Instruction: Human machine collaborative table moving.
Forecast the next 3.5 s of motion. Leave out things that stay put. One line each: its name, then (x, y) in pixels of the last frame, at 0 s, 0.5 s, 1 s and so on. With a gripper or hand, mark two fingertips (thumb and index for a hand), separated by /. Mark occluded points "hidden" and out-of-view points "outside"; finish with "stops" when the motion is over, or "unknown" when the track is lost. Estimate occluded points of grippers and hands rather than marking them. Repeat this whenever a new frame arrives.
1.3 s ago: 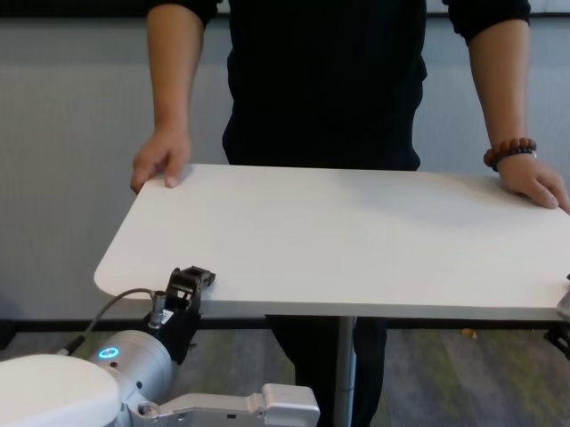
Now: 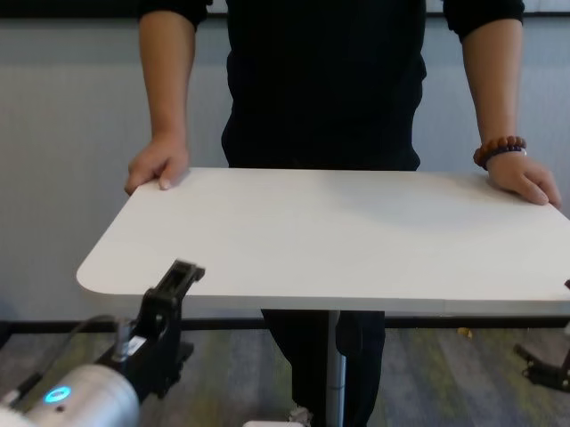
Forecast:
left gripper: (192, 270)/(188, 350) (188, 316)/(197, 394) (214, 323)/(232, 395) (239, 274)/(257, 343) (248, 250)/(267, 318) (219, 193)/(238, 262) (185, 176)/(203, 245) (182, 175)/(200, 244)
right gripper: (566, 284)/(517, 350) (551, 323)/(494, 379) (513, 304)/(453, 344) (473, 250)/(413, 285) (454, 226)/(394, 261) (439, 187)/(377, 225) (428, 181)/(368, 223) (426, 181)/(367, 223)
hand on the left: (164, 186)/(130, 193) (158, 192)/(123, 200) (158, 191)/(123, 199) (178, 170)/(157, 176) (225, 142)/(217, 151) (237, 135)/(233, 148) outside outside
hand on the right: (543, 201)/(558, 206) (533, 194)/(549, 200) (534, 196)/(550, 200) (530, 199)/(554, 205) (490, 191)/(556, 196) (438, 179)/(513, 193) (437, 176)/(506, 198) (438, 175)/(505, 199)

